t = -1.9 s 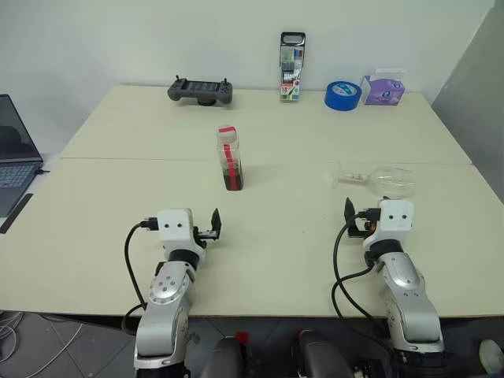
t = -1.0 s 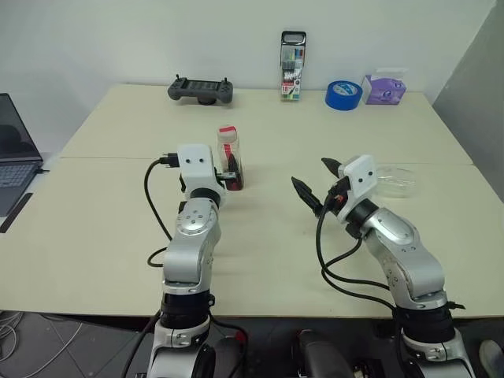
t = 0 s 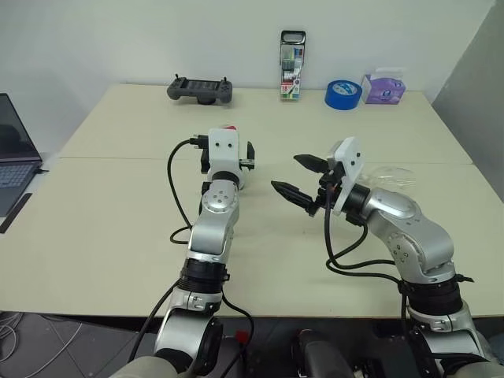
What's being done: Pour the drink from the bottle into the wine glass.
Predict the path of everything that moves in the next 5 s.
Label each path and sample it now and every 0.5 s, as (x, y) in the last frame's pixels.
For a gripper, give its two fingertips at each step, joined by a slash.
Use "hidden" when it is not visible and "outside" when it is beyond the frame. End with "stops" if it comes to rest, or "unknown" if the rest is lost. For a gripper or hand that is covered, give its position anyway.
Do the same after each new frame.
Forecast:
clear drink bottle with red stripe: (230, 160) (230, 160) (230, 160) (230, 160) (265, 179) (281, 187) (283, 190) (287, 191) (292, 193) (299, 199) (300, 202)
bottle cap with red stripe: (228, 133) (228, 133) (228, 133) (228, 133) (264, 150) (283, 161) (284, 163) (290, 164) (295, 166) (302, 172) (302, 175)
left gripper: (207, 143)/(250, 141) (208, 143)/(250, 141) (215, 141)/(244, 139) (216, 142)/(240, 141) (254, 156)/(278, 165) (271, 169)/(294, 181) (275, 166)/(299, 181) (279, 168)/(303, 183) (283, 169)/(306, 185) (291, 175)/(313, 194) (293, 177)/(315, 197)
right gripper: (271, 181)/(293, 157) (271, 186)/(293, 162) (275, 191)/(297, 169) (276, 180)/(299, 156) (288, 133)/(316, 115) (268, 165)/(296, 147) (275, 155)/(297, 144) (278, 163)/(298, 149) (281, 171)/(298, 155) (288, 186)/(298, 162) (286, 179)/(303, 146)

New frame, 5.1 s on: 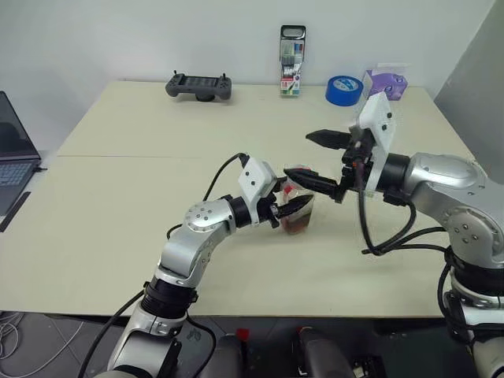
clear drink bottle with red stripe: (298, 201) (299, 200) (302, 200) (310, 202) (318, 204) (316, 201) (310, 195) (308, 192) (310, 191) stops
bottle cap with red stripe: (299, 175) (301, 174) (306, 174) (314, 177) (322, 180) (319, 177) (313, 173) (311, 167) (313, 167) stops
left gripper: (292, 176)/(314, 195) (293, 177)/(315, 195) (296, 178)/(318, 197) (304, 180)/(326, 200) (312, 182)/(335, 203) (309, 179)/(331, 199) (303, 174)/(325, 193) (300, 170)/(323, 188) (301, 170)/(324, 188) (302, 170)/(325, 188) (306, 171)/(329, 190)
right gripper: (283, 170)/(305, 136) (283, 168)/(316, 146) (288, 176)/(318, 157) (300, 181)/(317, 162) (312, 187)/(317, 167) (309, 174)/(324, 152) (305, 158)/(338, 135) (307, 169)/(345, 153) (297, 170)/(333, 156) (298, 169)/(324, 158) (304, 172)/(323, 159)

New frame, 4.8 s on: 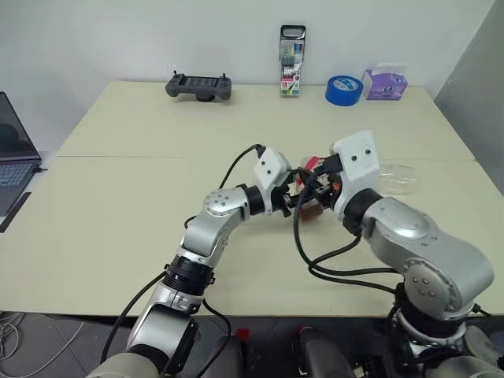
clear drink bottle with red stripe: (311, 191) (317, 195) (312, 183) (309, 176) (308, 179) (306, 182) (317, 190) (308, 189) (307, 187) stops
bottle cap with red stripe: (312, 165) (324, 169) (316, 156) (312, 148) (312, 152) (310, 154) (324, 162) (317, 160) (316, 158) stops
left gripper: (302, 170)/(325, 188) (312, 172)/(335, 192) (304, 161)/(327, 180) (300, 154)/(323, 172) (300, 158)/(323, 176) (298, 161)/(321, 179) (309, 169)/(332, 187) (304, 165)/(325, 184) (301, 164)/(323, 183) stops
right gripper: (298, 169)/(322, 158) (314, 178)/(324, 159) (301, 171)/(316, 143) (297, 154)/(322, 124) (293, 153)/(324, 129) (287, 154)/(317, 133) (298, 162)/(327, 138) (314, 169)/(343, 144) (301, 162)/(331, 140) (288, 150)/(321, 131) (291, 151)/(324, 133)

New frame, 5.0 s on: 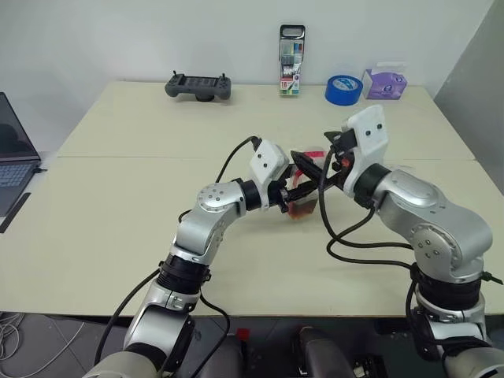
clear drink bottle with red stripe: (306, 185) (306, 185) (306, 185) (306, 186) (300, 185) (299, 179) (275, 165) (246, 150) (202, 139) (186, 148) (178, 154)
bottle cap with red stripe: (314, 157) (314, 157) (313, 158) (313, 146) (412, 164) (402, 199) (398, 212) (395, 218) hidden hidden hidden
left gripper: (298, 163)/(321, 181) (298, 163)/(321, 181) (298, 163)/(321, 181) (299, 164)/(321, 181) (293, 163)/(315, 180) (291, 157)/(314, 172) (265, 144)/(289, 156) (233, 129)/(259, 138) (186, 119)/(213, 123) (168, 129)/(194, 133) (152, 135)/(187, 139)
right gripper: (291, 151)/(324, 133) (291, 159)/(322, 139) (288, 165)/(318, 144) (296, 146)/(313, 135) (391, 155)/(413, 150) (387, 195)/(411, 189) (352, 194)/(378, 184) (310, 183)/(337, 167) (273, 172)/(299, 152) (254, 187)/(276, 164) (255, 191)/(277, 169)

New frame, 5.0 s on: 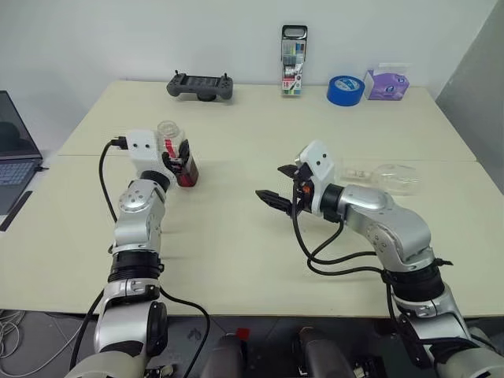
clear drink bottle with red stripe: (178, 154) (178, 154) (175, 155) (173, 156) (171, 157) (170, 158) (170, 158) (165, 158) (168, 158) (170, 157) (173, 156)
clear wine glass: (379, 178) (379, 178) (376, 177) (372, 177) (371, 176) (371, 176) (369, 172) (365, 145) (329, 152) (293, 159) (279, 163)
left gripper: (152, 135)/(187, 139) (146, 147)/(190, 151) (195, 164)/(230, 176) (243, 181)/(270, 201) (264, 189)/(287, 213) (266, 191)/(288, 217) (264, 190)/(286, 215) (252, 189)/(275, 213) (223, 195)/(248, 217) (194, 200)/(220, 221) (181, 201)/(209, 220)
right gripper: (255, 191)/(277, 169) (254, 193)/(276, 169) (292, 183)/(310, 181) (329, 174)/(343, 192) (347, 163)/(356, 192) (350, 155)/(355, 186) (351, 154)/(354, 177) (345, 147)/(352, 146) (313, 157)/(322, 157) (281, 168)/(292, 168) (272, 176)/(289, 175)

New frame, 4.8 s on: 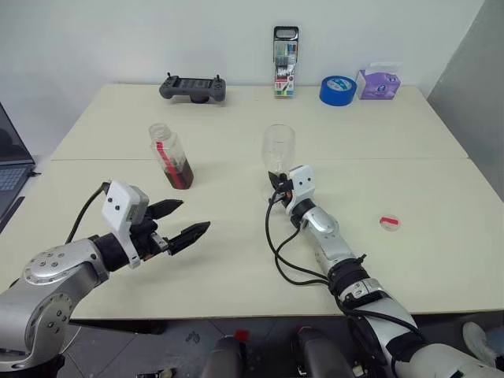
clear drink bottle with red stripe: (172, 157) (174, 156) (177, 156) (178, 155) (176, 155) (176, 155) (176, 155) (180, 142) (188, 124) (217, 97) (247, 104)
bottle cap with red stripe: (390, 223) (392, 224) (394, 225) (395, 225) (393, 225) (395, 225) (395, 225) (398, 227) (403, 229) (402, 228) (398, 226)
clear wine glass: (278, 162) (280, 163) (282, 164) (283, 165) (281, 165) (283, 165) (283, 165) (286, 165) (292, 165) (290, 164) (285, 164)
left gripper: (184, 202)/(211, 222) (176, 201)/(205, 216) (167, 200)/(199, 211) (158, 194)/(193, 200) (152, 165)/(188, 172) (150, 145)/(189, 152) (151, 139)/(191, 144) (160, 123)/(196, 127) (174, 105)/(202, 109) (213, 87)/(233, 83) (255, 104)/(264, 88)
right gripper: (268, 171)/(283, 172) (278, 183)/(297, 178) (287, 196)/(311, 183) (297, 187)/(322, 165) (300, 118)/(320, 80) (286, 133)/(304, 100) (286, 131)/(304, 98) (301, 135)/(321, 105) (322, 142)/(346, 115) (334, 166)/(361, 137) (328, 181)/(357, 150)

